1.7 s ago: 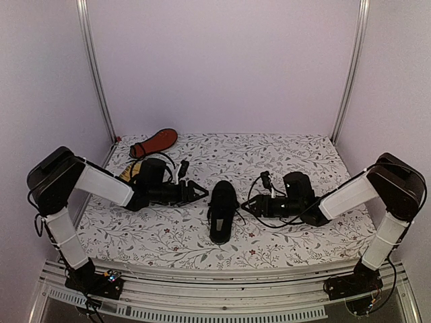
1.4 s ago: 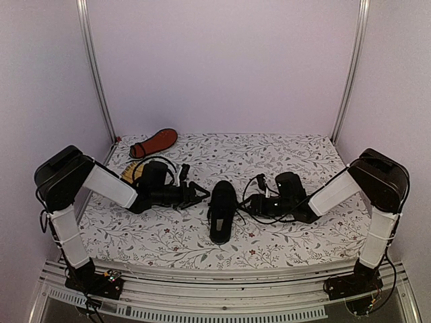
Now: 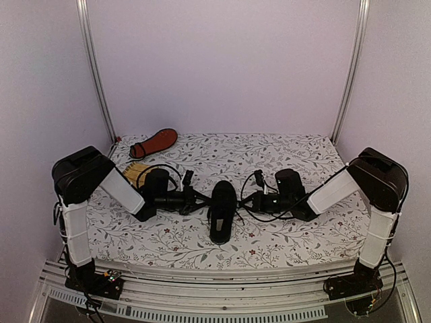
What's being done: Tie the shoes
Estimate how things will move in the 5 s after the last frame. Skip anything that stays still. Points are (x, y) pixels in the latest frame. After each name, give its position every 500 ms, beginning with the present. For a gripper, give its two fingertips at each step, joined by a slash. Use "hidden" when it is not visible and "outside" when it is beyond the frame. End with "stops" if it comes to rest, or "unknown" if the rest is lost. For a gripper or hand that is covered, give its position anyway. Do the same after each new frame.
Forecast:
robot's left gripper: (210, 201)/(210, 201) (202, 198)/(202, 198) (202, 198)/(202, 198) (203, 196)/(203, 196) (205, 196)/(208, 193) (210, 196)/(211, 196) (203, 203)/(203, 203) (196, 199)/(196, 199) (194, 200)/(194, 200) (189, 195)/(196, 191) (213, 181)/(219, 186)
robot's right gripper: (241, 203)/(241, 203) (250, 209)/(250, 209) (240, 205)/(246, 205) (231, 201)/(237, 197) (230, 208)/(236, 204) (231, 206)/(233, 205) (238, 211)/(238, 211) (243, 215)/(243, 215) (244, 215)/(244, 215) (240, 203)/(240, 203) (230, 192)/(237, 188)

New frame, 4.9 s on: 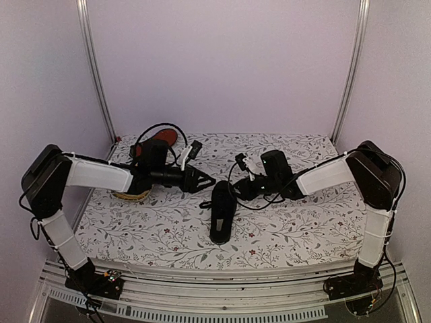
robot's left gripper: (209, 178)/(215, 183) (225, 198)/(229, 205) (227, 204)/(228, 205) (225, 207)/(225, 207) (224, 203)/(224, 203) (224, 203)/(224, 203) (224, 204)/(224, 204) (222, 202)/(224, 204) (215, 200)/(218, 203) (219, 200)/(222, 203) (223, 208)/(225, 210)
robot's right gripper: (230, 190)/(236, 187) (241, 204)/(248, 200) (236, 210)/(240, 208) (234, 210)/(238, 208) (231, 209)/(235, 206) (228, 211)/(230, 209) (233, 213)/(233, 212) (242, 222)/(243, 222) stops

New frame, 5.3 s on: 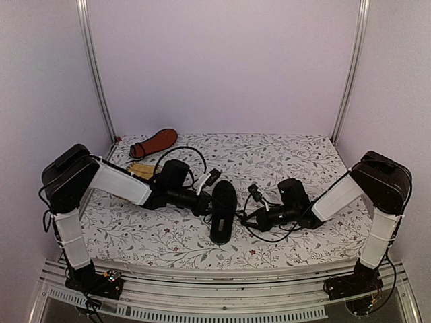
robot's left gripper: (222, 208)/(223, 208) (215, 208)/(215, 208) (215, 208)/(215, 208) (215, 208)/(215, 208) (214, 206)/(214, 206) (210, 202)/(210, 203) (206, 204)/(209, 205) (196, 203)/(203, 205) (202, 213)/(208, 212) (209, 210)/(209, 210) (201, 213)/(202, 213)
robot's right gripper: (243, 222)/(243, 222) (244, 223)/(244, 222) (244, 227)/(249, 223) (236, 224)/(237, 223) (245, 231)/(245, 231) (253, 231)/(253, 231) (258, 232)/(259, 231) (251, 218)/(259, 216) (235, 210)/(243, 210) (235, 208)/(235, 208) (245, 207)/(246, 207)

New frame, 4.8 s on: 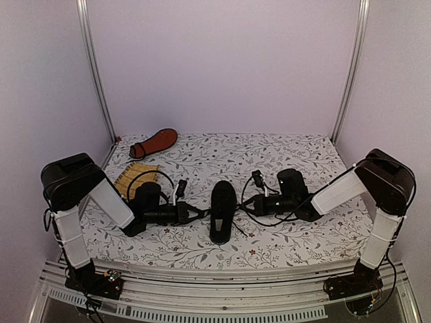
black lace-up shoe: (223, 211) (223, 211) (223, 211) (223, 211) (223, 211) (223, 211) (223, 211) (223, 211) (224, 211) (237, 207) (247, 204)
robot's left gripper: (203, 213)/(203, 213) (200, 213)/(200, 213) (198, 214)/(198, 214) (199, 206)/(205, 204) (210, 198)/(213, 197) (213, 205)/(214, 205) (206, 209)/(206, 209) (192, 214)/(192, 214) (203, 216)/(210, 213) (239, 213)/(245, 212) (204, 171)/(215, 170)
robot's right gripper: (241, 206)/(241, 206) (250, 207)/(251, 207) (253, 208)/(253, 208) (249, 200)/(257, 199) (251, 203)/(258, 203) (251, 204)/(258, 203) (252, 205)/(260, 204) (253, 207)/(261, 207) (255, 206)/(263, 206) (261, 196)/(270, 195) (269, 191)/(286, 189)

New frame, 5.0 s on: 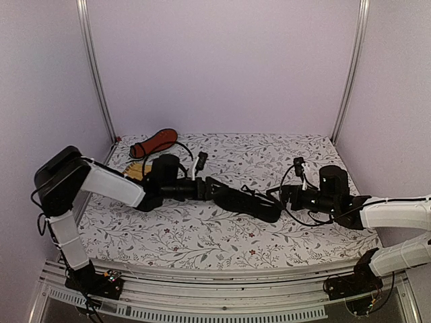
black shoe with red-brown sole: (154, 143) (154, 143) (155, 143) (158, 142) (159, 140) (167, 147) (179, 181) (193, 197) (202, 204) stops
robot's left gripper: (217, 188)/(227, 188) (129, 144)/(144, 138) (130, 152)/(143, 145) (131, 154)/(144, 147) (141, 146)/(143, 145) (150, 149)/(154, 150) (168, 190)/(172, 193) (187, 228)/(200, 244) (206, 214)/(223, 230) (193, 195)/(210, 198) (191, 197)/(203, 197)
robot's right gripper: (267, 192)/(284, 191) (275, 183)/(293, 182) (276, 182)/(294, 183) (277, 184)/(295, 185) (277, 185)/(295, 186) (275, 187)/(292, 188) (271, 190)/(286, 190) (266, 193)/(280, 193) (264, 198)/(278, 198) (239, 206)/(255, 204) (217, 200)/(229, 198)

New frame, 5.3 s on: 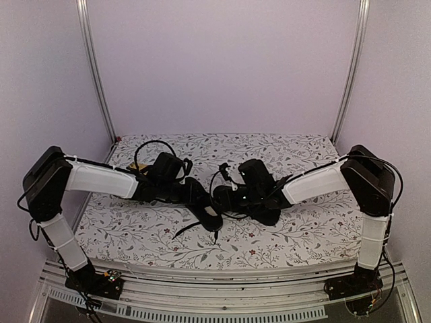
black shoe with red-brown sole: (202, 204) (203, 204) (211, 194) (226, 199) (238, 195) (216, 225) (213, 227) stops
robot's left gripper: (191, 196)/(202, 196) (198, 195)/(200, 195) (202, 181)/(203, 181) (221, 183)/(221, 183) (233, 178)/(233, 178) (201, 216)/(207, 219) (210, 192)/(222, 198) (235, 210)/(246, 220) (237, 217)/(241, 220) (235, 205)/(235, 205) (220, 205)/(220, 205)
robot's right gripper: (212, 202)/(222, 198) (212, 203)/(213, 202) (219, 190)/(219, 190) (239, 197)/(239, 197) (249, 195)/(249, 195) (218, 232)/(227, 228) (247, 217)/(261, 213) (268, 226)/(285, 228) (265, 231)/(277, 231) (269, 237)/(272, 237) (271, 220)/(271, 220)

